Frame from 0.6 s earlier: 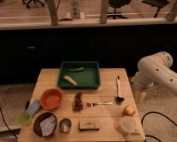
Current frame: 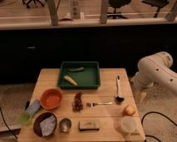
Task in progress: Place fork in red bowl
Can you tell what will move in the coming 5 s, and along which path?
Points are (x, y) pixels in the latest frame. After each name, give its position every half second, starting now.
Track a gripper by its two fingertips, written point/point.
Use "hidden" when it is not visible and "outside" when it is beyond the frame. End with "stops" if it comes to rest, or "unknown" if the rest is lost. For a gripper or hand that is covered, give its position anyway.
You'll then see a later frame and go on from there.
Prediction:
robot's right gripper: (138, 103)/(133, 83) (138, 103)/(133, 83) (138, 103)/(133, 83) (131, 106)/(125, 86) (123, 108)/(116, 89) (120, 110)/(112, 91) (116, 112)/(107, 92) (113, 113)/(104, 94) (111, 113)/(102, 95) (109, 113)/(100, 95) (108, 113)/(99, 96)

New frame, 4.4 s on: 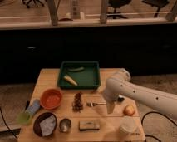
robot's right gripper: (109, 113)/(101, 95) (108, 113)/(99, 96) (107, 113)/(98, 96) (106, 114)/(98, 97) (105, 115)/(98, 98) (105, 115)/(98, 98) (105, 116)/(98, 98) (104, 116)/(99, 99) (105, 117)/(100, 99) stops

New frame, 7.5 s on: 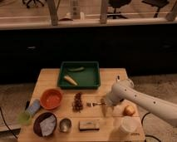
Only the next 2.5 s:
robot's right gripper: (107, 117)/(103, 99) (104, 115)/(100, 98) (101, 113)/(98, 101) (99, 107)/(99, 105) stops

